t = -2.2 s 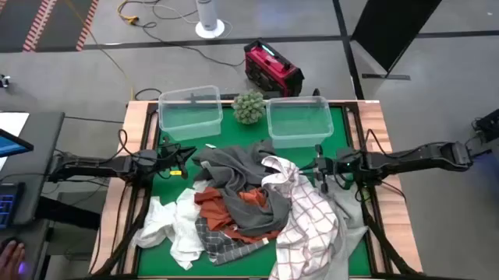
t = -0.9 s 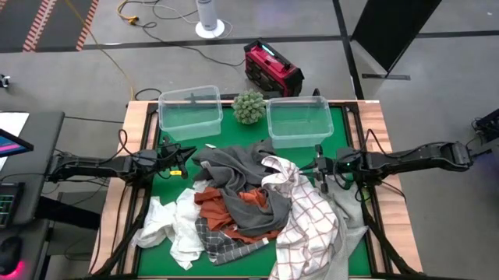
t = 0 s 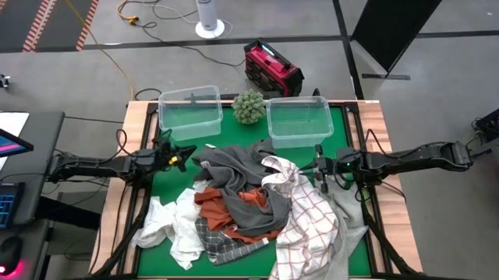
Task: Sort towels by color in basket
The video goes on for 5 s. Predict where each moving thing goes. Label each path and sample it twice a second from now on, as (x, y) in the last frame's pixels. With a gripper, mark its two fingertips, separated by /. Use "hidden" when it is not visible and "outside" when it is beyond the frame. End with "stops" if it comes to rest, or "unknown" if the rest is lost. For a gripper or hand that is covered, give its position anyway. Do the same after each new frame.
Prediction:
dark gray towel: (243, 194) (243, 194) (243, 194) (243, 195) (244, 195) (245, 196) (238, 183) (222, 151) (158, 84) (166, 66) (204, 54)
robot's left gripper: (196, 147)/(197, 147) (196, 145)/(196, 145) (187, 122)/(187, 123) (212, 142)/(213, 146) (223, 162)/(225, 169) (237, 169)/(237, 177) (234, 169)/(234, 170) (205, 108)/(205, 108) (127, 31)/(127, 31) outside outside
robot's right gripper: (299, 174)/(299, 169) (299, 173)/(298, 169) (297, 154)/(295, 153) (297, 152)/(295, 151) (290, 176)/(291, 171) (308, 185)/(310, 173) (310, 177)/(312, 164) (304, 170)/(307, 159) (300, 165)/(304, 154) stops

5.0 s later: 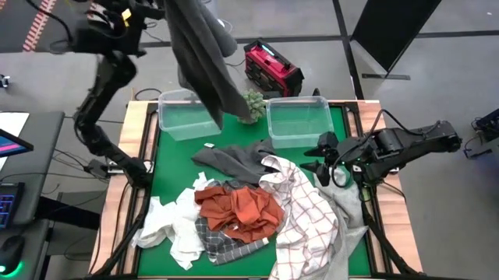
dark gray towel: (204, 54) (199, 72) (193, 89) (199, 80) (205, 70) (186, 97) (187, 109) (200, 102) (189, 111) (188, 115) (189, 117)
robot's left gripper: outside (170, 4)/(170, 4) (176, 30)/(176, 30) outside (190, 24)/(190, 24) (157, 69)/(157, 69) (196, 73)/(197, 74) (221, 69)/(221, 69) (190, 93)/(191, 93) (201, 105)/(201, 105) (194, 116)/(194, 117)
robot's right gripper: (300, 166)/(304, 154) (299, 163)/(303, 152) (299, 162)/(303, 151) (298, 162)/(302, 150) (298, 163)/(302, 151) (298, 163)/(302, 151) (294, 157)/(297, 146) (294, 160)/(296, 149) stops

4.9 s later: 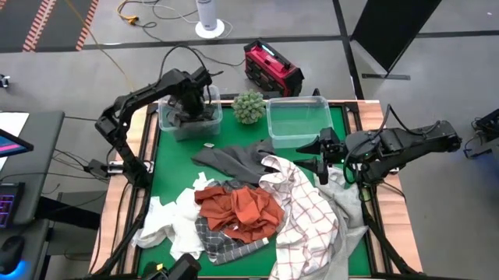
dark gray towel with white tag: (237, 162) (237, 162) (237, 162) (237, 162) (237, 162) (237, 163) (230, 145) (224, 126) (213, 108) (185, 89) (171, 69)
robot's left gripper: (195, 116)/(195, 116) (193, 116)/(200, 117) (206, 97)/(215, 104) (237, 138)/(237, 150) (241, 153)/(240, 164) (247, 156)/(246, 167) (235, 165)/(235, 166) (236, 140)/(236, 140) (185, 63)/(185, 63) (139, 25)/(139, 25) outside
robot's right gripper: (294, 162)/(296, 151) (294, 162)/(296, 151) (294, 160)/(297, 148) (293, 151)/(297, 142) (294, 152)/(299, 144) (293, 149)/(297, 140) (292, 151)/(296, 141) (292, 149)/(295, 139) (292, 147)/(295, 135) (291, 143)/(295, 132) (289, 148)/(292, 136)

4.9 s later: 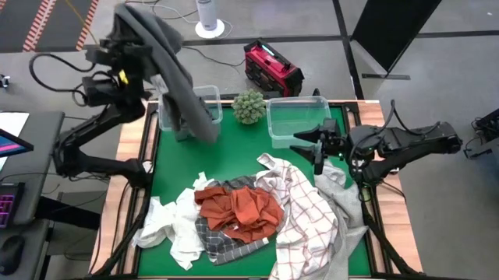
dark gray towel with white tag: (170, 73) (173, 53) (190, 76) (191, 90) (192, 104) (193, 109) (194, 113) (196, 114) (199, 113) (197, 116) (195, 120)
robot's left gripper: (118, 4)/(118, 4) outside (180, 12)/(180, 12) (205, 62)/(205, 62) (162, 83)/(162, 83) (155, 82)/(155, 82) (178, 109)/(178, 109) (187, 111)/(196, 112) (188, 91)/(198, 92) (197, 115)/(205, 118) (194, 122)/(200, 126)
robot's right gripper: (290, 146)/(294, 135) (279, 158)/(283, 146) (291, 148)/(294, 136) (291, 147)/(294, 135) (289, 146)/(293, 135) (289, 145)/(293, 133) (290, 151)/(292, 139) (287, 155)/(290, 143) stops

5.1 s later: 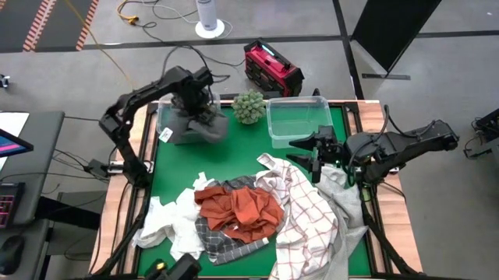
robot's left gripper: (193, 118)/(199, 122) (197, 108)/(200, 115) (212, 129)/(211, 139) (210, 127)/(208, 134) (189, 109)/(189, 109) (184, 116)/(184, 116) (186, 121)/(191, 123) (174, 115)/(185, 120) (179, 130)/(186, 136) (181, 127)/(181, 128) (188, 103)/(188, 103)
robot's right gripper: (287, 156)/(290, 143) (287, 155)/(290, 143) (289, 155)/(292, 142) (296, 156)/(298, 142) (299, 154)/(300, 141) (299, 157)/(300, 143) (299, 156)/(300, 143) (298, 153)/(300, 139) stops

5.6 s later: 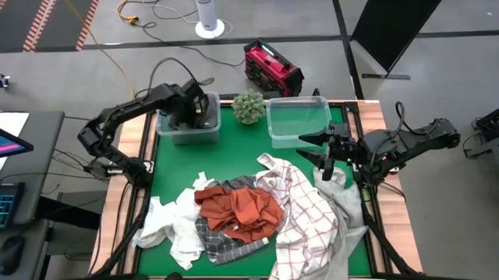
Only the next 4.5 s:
white towel with red checks: (302, 218) (302, 218) (302, 218) (302, 218) (302, 218) (302, 216) (314, 179) (343, 92) (343, 77) (343, 68)
robot's left gripper: (187, 120)/(190, 121) (185, 99)/(195, 103) (198, 112)/(205, 119) (204, 139)/(208, 150) (204, 140)/(208, 152) (204, 134)/(210, 144) (213, 113)/(221, 122) (226, 115)/(234, 124) (235, 115)/(242, 125) (234, 119)/(241, 129)
robot's right gripper: (297, 150)/(300, 137) (285, 175)/(287, 160) (264, 206)/(263, 192) (261, 195)/(264, 182) (271, 182)/(271, 169) (276, 183)/(275, 182) (283, 126)/(283, 125) (397, 29)/(397, 28) outside outside

